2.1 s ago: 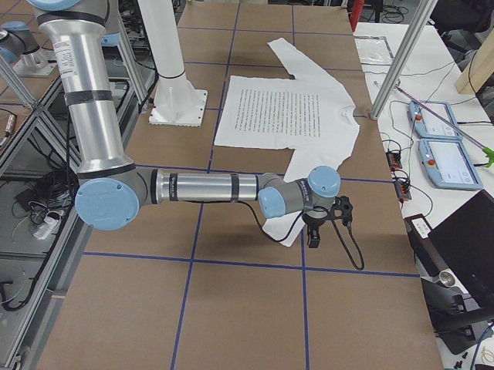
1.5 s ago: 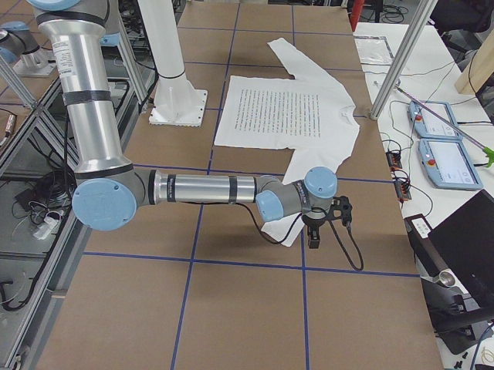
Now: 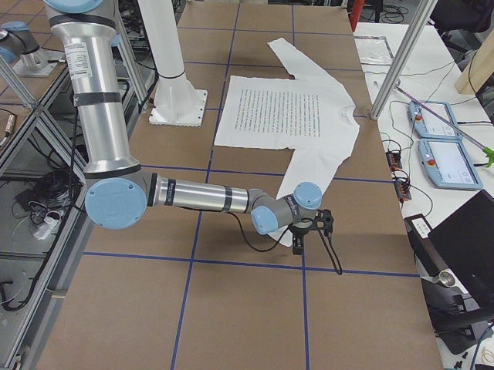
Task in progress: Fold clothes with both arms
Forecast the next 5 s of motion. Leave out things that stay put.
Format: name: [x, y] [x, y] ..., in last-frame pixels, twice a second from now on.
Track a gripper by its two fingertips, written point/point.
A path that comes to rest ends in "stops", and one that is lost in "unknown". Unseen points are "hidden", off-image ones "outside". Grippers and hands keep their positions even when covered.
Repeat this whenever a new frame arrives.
white long-sleeved printed shirt: [297, 123] [297, 123] [297, 123] [297, 123] [297, 123] [297, 121] [297, 118] [297, 116] [295, 113] [292, 110] [292, 109]
robot's right gripper: [294, 230]/[294, 251] [290, 234]/[290, 253] [288, 237]/[288, 254] [287, 237]/[287, 252] [288, 232]/[288, 239] [288, 220]/[288, 220] [302, 176]/[302, 176] [311, 120]/[311, 120] [308, 80]/[308, 81] [295, 65]/[295, 66] [291, 66]/[291, 66]

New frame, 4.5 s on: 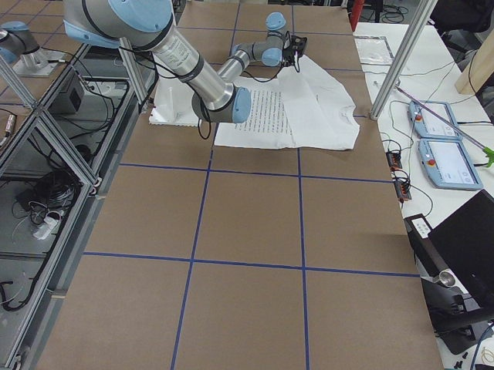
robot's left gripper: [285, 2]/[283, 6] [285, 2]/[283, 6] [284, 6]/[282, 10] [284, 22]/[282, 27] [280, 36]/[279, 40] [278, 39]/[277, 42] [277, 40]/[277, 42] [279, 39]/[278, 42] [279, 40]/[279, 41] [281, 40]/[281, 40] [294, 38]/[294, 38]
robot's right gripper: [294, 65]/[294, 65] [291, 66]/[291, 66] [293, 60]/[290, 68] [305, 61]/[298, 76] [308, 77]/[301, 93] [307, 81]/[300, 97] [307, 81]/[299, 98] [306, 82]/[299, 98] [306, 82]/[299, 98] [304, 80]/[297, 97] [304, 95]/[296, 112]

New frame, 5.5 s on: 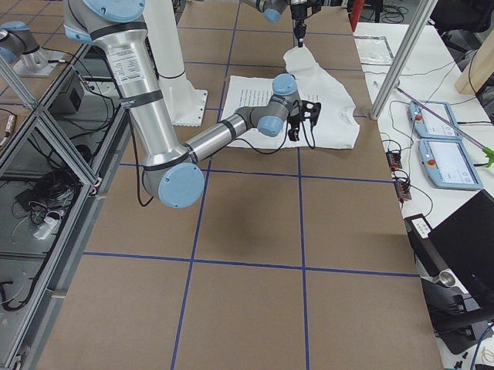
robot's left gripper: [300, 49]/[300, 49] [302, 79]/[303, 79] [289, 115]/[289, 115] [288, 122]/[288, 122] [286, 122]/[289, 122] [274, 101]/[279, 100] [263, 76]/[266, 76] stops
robot's right gripper: [303, 122]/[298, 140] [302, 143]/[298, 161] [302, 142]/[299, 161] [302, 141]/[298, 160] [301, 140]/[297, 158] [278, 120]/[271, 137] [239, 112]/[230, 127] [225, 124]/[214, 136] [220, 135]/[210, 146] [218, 137]/[210, 146] [215, 141]/[211, 145]

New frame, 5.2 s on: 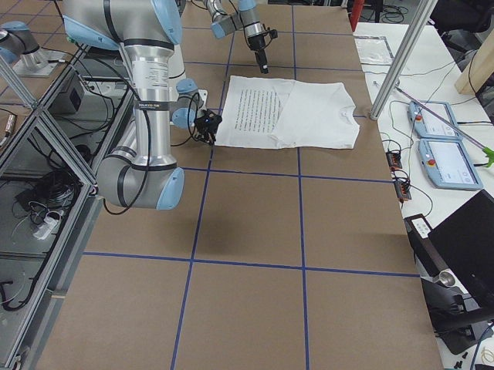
robot's left gripper: [264, 74]/[266, 74] [262, 75]/[265, 76] [262, 75]/[265, 76] [262, 75]/[265, 76] [262, 75]/[265, 76] [261, 75]/[265, 76] [261, 75]/[265, 76] [261, 75]/[265, 76] [260, 75]/[264, 77] [253, 78]/[257, 83] [244, 78]/[248, 85]

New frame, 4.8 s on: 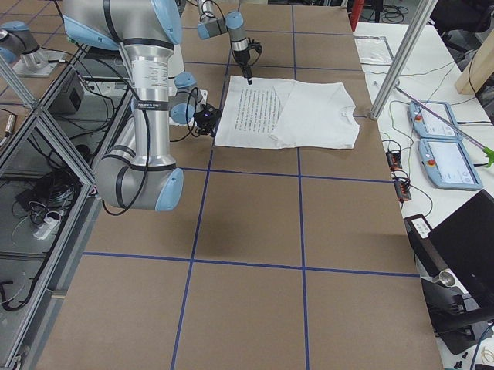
robot's left gripper: [246, 79]/[250, 85] [242, 77]/[246, 84] [242, 77]/[246, 84] [242, 77]/[246, 84] [242, 77]/[246, 84] [242, 77]/[246, 84] [241, 75]/[245, 82] [233, 70]/[235, 78] [229, 72]/[230, 80] [230, 73]/[231, 80] [231, 75]/[232, 79]
robot's right gripper: [213, 137]/[213, 137] [213, 139]/[213, 139] [217, 139]/[212, 144] [219, 136]/[209, 146] [216, 141]/[213, 144] [215, 142]/[215, 142] [216, 138]/[216, 138] [216, 133]/[216, 133] stops

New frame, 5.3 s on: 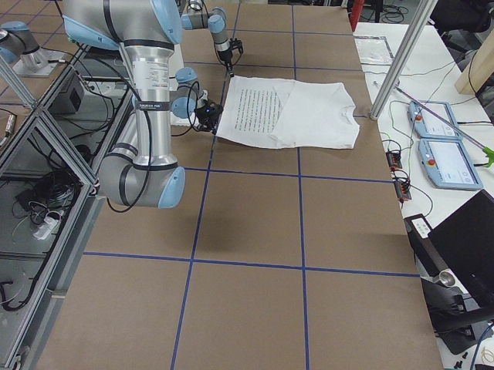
white long-sleeved printed shirt: [287, 113] [286, 113] [276, 111] [268, 109] [266, 108] [270, 109] [280, 110] [288, 112] [295, 113] [298, 114] [301, 115]
robot's left gripper: [233, 77]/[233, 77] [232, 73]/[232, 73] [223, 68]/[223, 68] [212, 66]/[212, 66] [212, 64]/[212, 64] [220, 56]/[220, 56] [248, 49]/[248, 49] [285, 52]/[285, 52] [303, 65]/[303, 65] [309, 75]/[309, 75] [313, 80]/[313, 80]
robot's right gripper: [215, 134]/[215, 134] [214, 133]/[214, 133] [201, 126]/[201, 126] [193, 122]/[193, 122] [193, 121]/[193, 121] [203, 117]/[203, 117] [237, 109]/[237, 109] [284, 118]/[284, 118] [317, 130]/[317, 130] [327, 136]/[327, 136] [329, 143]/[329, 143]

